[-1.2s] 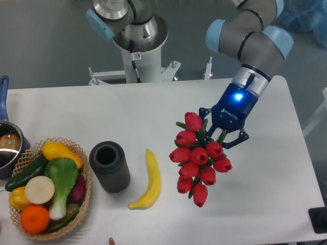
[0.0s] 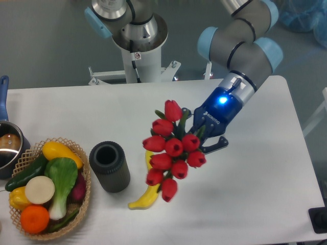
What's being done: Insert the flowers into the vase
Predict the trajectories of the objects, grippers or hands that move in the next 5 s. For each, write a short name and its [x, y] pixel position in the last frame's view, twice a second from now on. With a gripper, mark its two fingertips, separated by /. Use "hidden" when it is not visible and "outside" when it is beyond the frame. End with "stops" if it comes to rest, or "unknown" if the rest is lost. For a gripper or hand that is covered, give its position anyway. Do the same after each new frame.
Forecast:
red tulip bouquet: [173, 148] [138, 134] [112, 111] [98, 96] [85, 91] [80, 96] [81, 102] [83, 110] [86, 119] [90, 126] [93, 132]
gripper: [184, 161]/[176, 154] [147, 159]/[140, 150] [122, 144]/[115, 135] [110, 131]/[105, 123] [95, 129]/[90, 121] [92, 134]/[87, 126] [92, 136]/[87, 129] [91, 140]/[86, 132] [93, 147]/[89, 139] [96, 152]/[91, 144] [99, 156]/[94, 148]

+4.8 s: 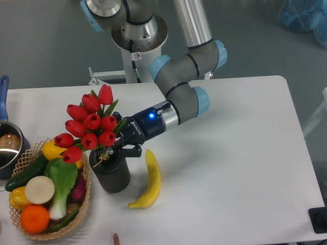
red tulip bouquet: [92, 130] [93, 133] [95, 133] [90, 138] [86, 141] [85, 141] [88, 145] [93, 149] stops
gripper: [97, 154]/[93, 146] [100, 157]/[95, 148] [100, 157]/[95, 148] [101, 157]/[95, 147] [101, 157]/[95, 147] [100, 157]/[94, 147] [102, 159]/[94, 146] [106, 161]/[94, 143] [114, 163]/[97, 138] [130, 159]/[111, 135] [152, 154]/[132, 133]

